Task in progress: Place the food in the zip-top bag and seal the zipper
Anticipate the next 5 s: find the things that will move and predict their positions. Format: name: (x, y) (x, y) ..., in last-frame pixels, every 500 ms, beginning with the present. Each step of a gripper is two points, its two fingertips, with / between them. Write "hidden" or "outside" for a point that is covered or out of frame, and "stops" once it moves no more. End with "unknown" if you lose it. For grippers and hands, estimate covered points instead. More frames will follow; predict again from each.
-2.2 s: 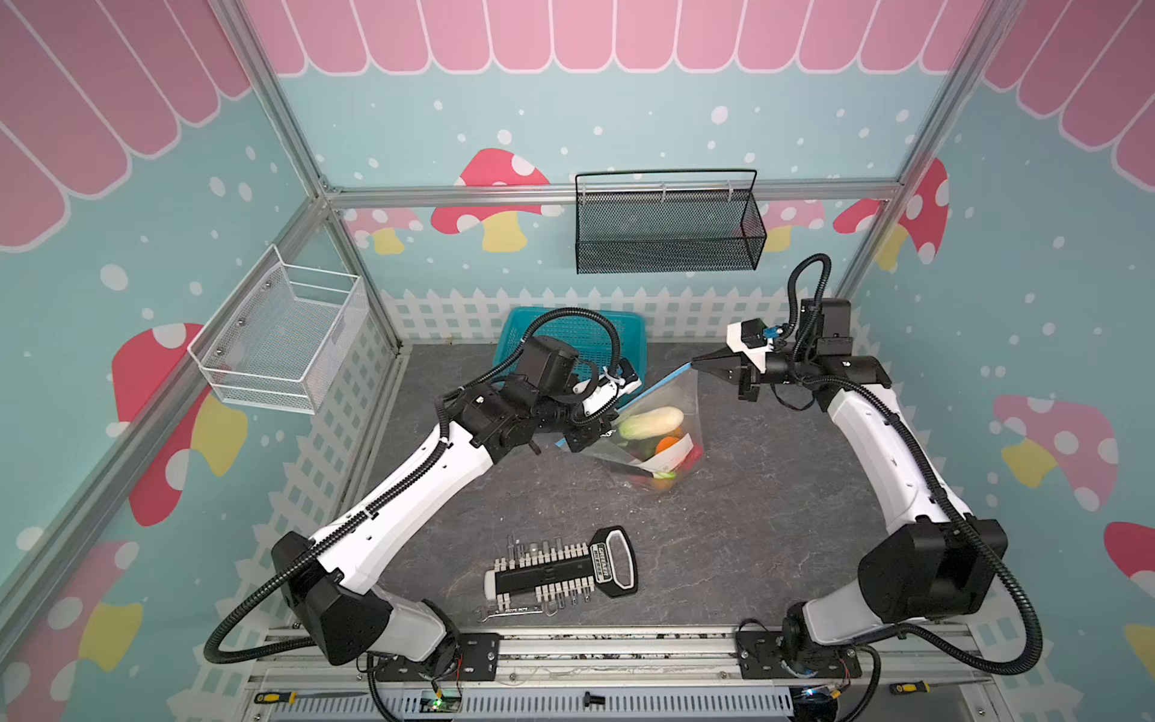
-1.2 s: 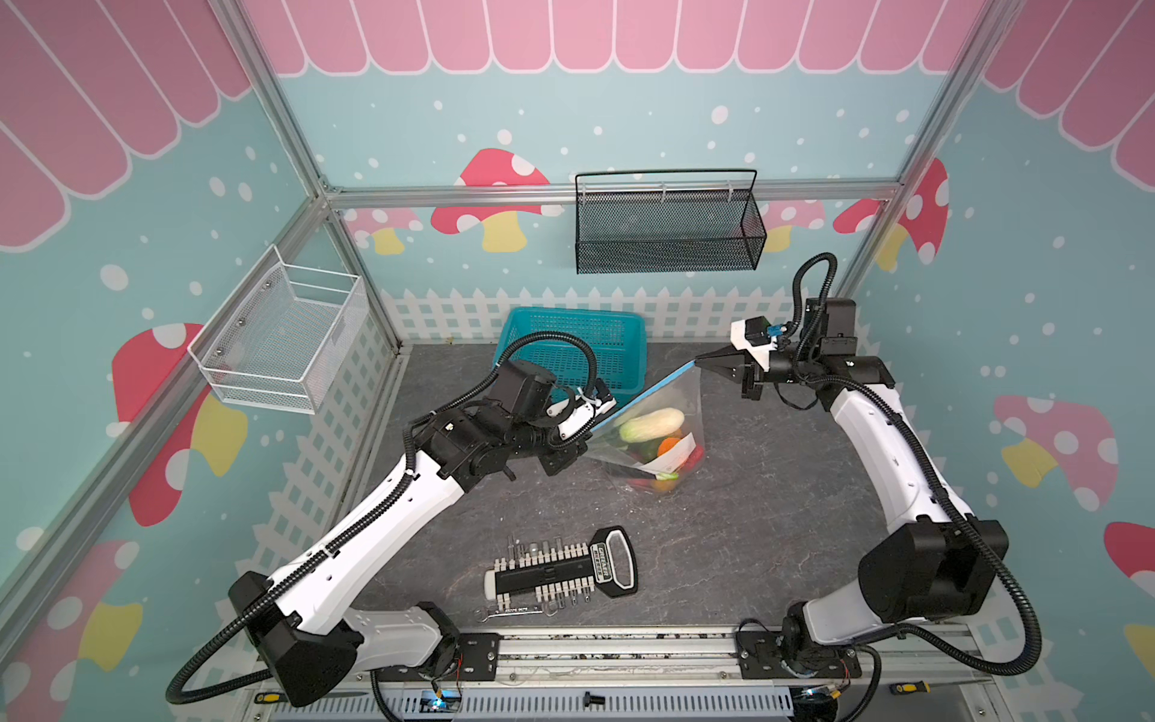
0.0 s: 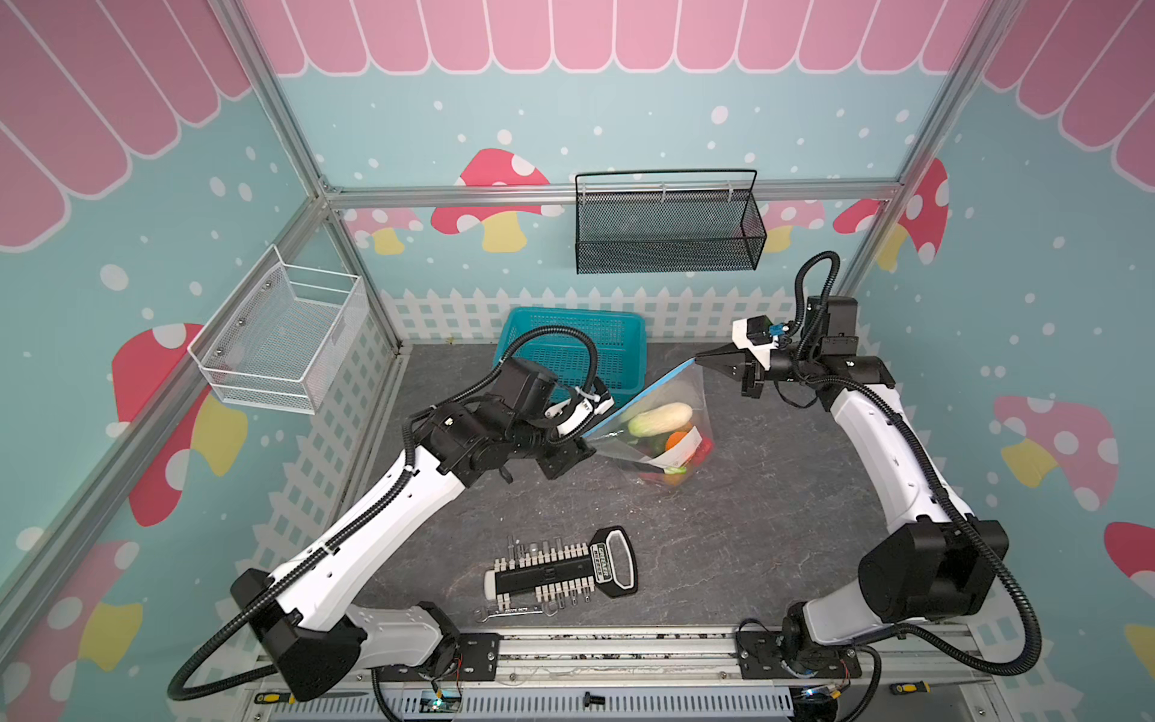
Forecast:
clear zip-top bag of food: (657, 426) (656, 428) (657, 428) (653, 431) (652, 437) (658, 435) (664, 434) (691, 431) (733, 427) (744, 430) (727, 449)
robot's left gripper: (580, 431)/(593, 451) (632, 393)/(645, 409) (643, 407)/(645, 410) (645, 408)/(645, 408) (654, 405)/(654, 406) (665, 399)/(666, 399) (680, 390)/(680, 390) (719, 387)/(719, 387) (757, 383)/(757, 382) (808, 378)/(809, 377) (711, 417)/(711, 417)
robot's right gripper: (696, 360)/(696, 360) (688, 362)/(688, 362) (687, 362)/(687, 362) (687, 361)/(687, 360) (690, 363)/(704, 336) (729, 353)/(759, 344) (729, 365)/(758, 361) (733, 361)/(763, 359) (791, 330)/(827, 334) (818, 334)/(854, 343) (767, 359)/(793, 363)

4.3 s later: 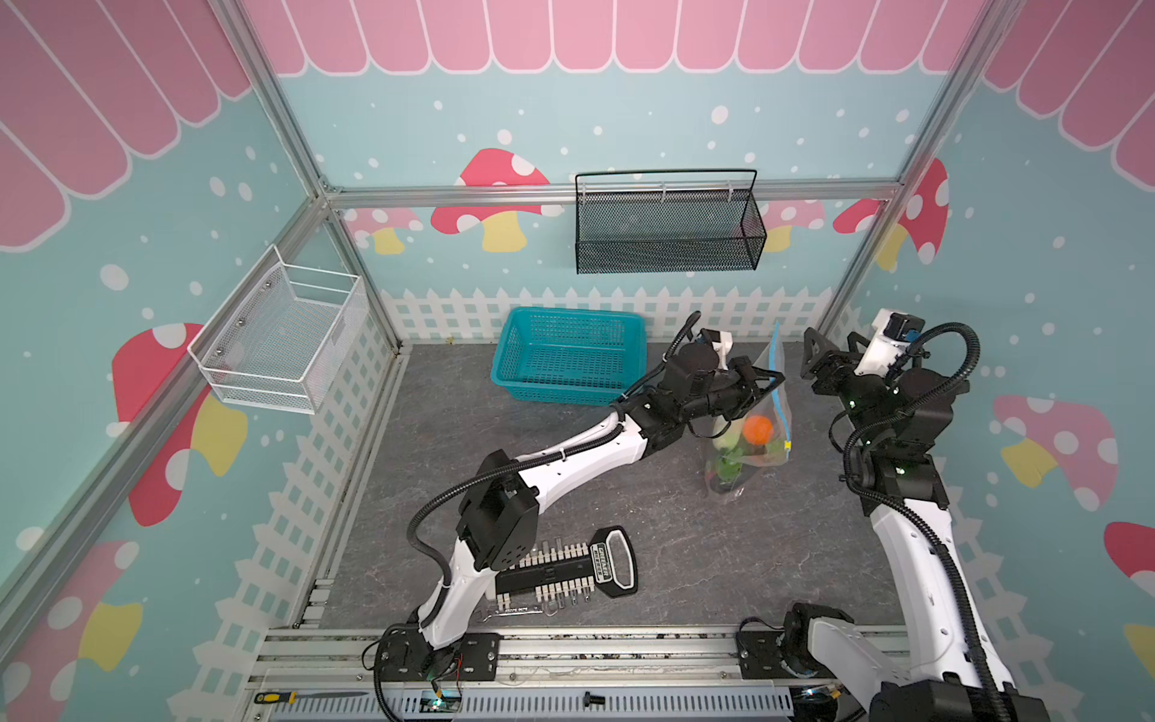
clear zip-top bag of food: (751, 422) (734, 441) (716, 460) (682, 460) stops
robot's left gripper: (783, 378)/(784, 378) (775, 406)/(775, 406) (654, 440)/(654, 440) (617, 448)/(617, 448) (604, 457)/(611, 448) (606, 457)/(609, 452) (556, 418)/(582, 413) (469, 427)/(516, 423) (438, 436)/(482, 430) stops
robot's right gripper: (811, 330)/(847, 337) (802, 341)/(833, 347) (716, 385)/(741, 385) (698, 410)/(722, 411) (683, 441)/(707, 440) (678, 444)/(706, 442) (713, 393)/(759, 390) (739, 416)/(786, 414) (750, 420)/(796, 419) (750, 446)/(796, 446) (756, 448)/(803, 452)

